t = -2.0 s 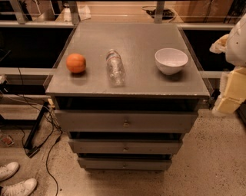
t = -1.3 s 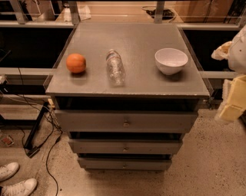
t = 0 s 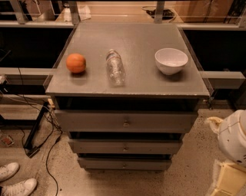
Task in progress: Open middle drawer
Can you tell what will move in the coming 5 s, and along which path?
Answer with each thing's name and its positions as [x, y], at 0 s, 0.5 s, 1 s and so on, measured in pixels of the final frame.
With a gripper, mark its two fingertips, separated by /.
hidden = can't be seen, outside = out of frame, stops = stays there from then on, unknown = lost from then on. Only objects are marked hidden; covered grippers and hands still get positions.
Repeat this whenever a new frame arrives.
robot gripper: [206, 121]/[209, 194] [194, 131]/[197, 194] [178, 145]/[181, 194] [169, 149]/[169, 194] [162, 149]/[160, 194] [157, 148]/[154, 194] [148, 144]/[142, 193] [143, 141]/[136, 186] [142, 143]/[136, 186] [143, 144]/[136, 185] [144, 144]/[137, 182]

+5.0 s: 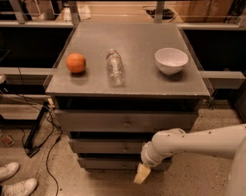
robot gripper: [144, 144]/[137, 182] [141, 138]/[135, 175] [139, 137]/[132, 174] [138, 139]/[131, 176] [139, 140]/[131, 178] [148, 158]/[142, 191] [151, 165]/[146, 194] [143, 154]/[137, 193] [138, 144]/[131, 183] [138, 141]/[131, 178] [138, 139]/[130, 173]

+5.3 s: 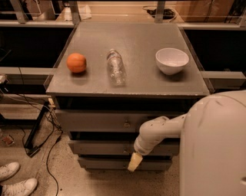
robot gripper: [138, 137]/[130, 170] [135, 140]/[128, 174] [136, 142]/[129, 177] [138, 144]/[131, 179] [145, 156]/[139, 188] [156, 171]/[150, 194] [154, 165]/[147, 194] [146, 152]/[137, 192] [138, 146]/[130, 184] [133, 143]/[125, 179] [135, 146]/[127, 182]

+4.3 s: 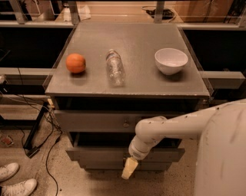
robot gripper: [133, 142]/[125, 178] [134, 145]/[126, 181] [135, 146]/[128, 183] [136, 147]/[129, 183] [137, 147]/[130, 183] [138, 147]/[130, 182] [142, 145]/[133, 180] [144, 145]/[135, 179] [144, 142]/[134, 176] [145, 141]/[135, 174] [149, 146]/[139, 180]

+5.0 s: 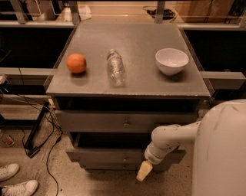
robot gripper: [149, 146]/[139, 180] [149, 147]/[140, 180] [150, 148]/[141, 181] [152, 149]/[143, 183] [154, 150]/[145, 184] [155, 150]/[146, 185] [157, 151]/[148, 186] [163, 156]/[154, 191] [170, 163]/[161, 194] [171, 165]/[162, 194] [170, 162]/[161, 194]

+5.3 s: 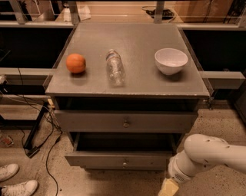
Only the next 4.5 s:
robot gripper: [170, 158]/[160, 194] [166, 156]/[155, 194] [157, 154]/[147, 194] [149, 150]/[140, 191] [143, 145]/[135, 183] [143, 147]/[136, 182] [143, 148]/[136, 182] [145, 150]/[138, 181] [145, 151]/[140, 176] [146, 151]/[142, 169]

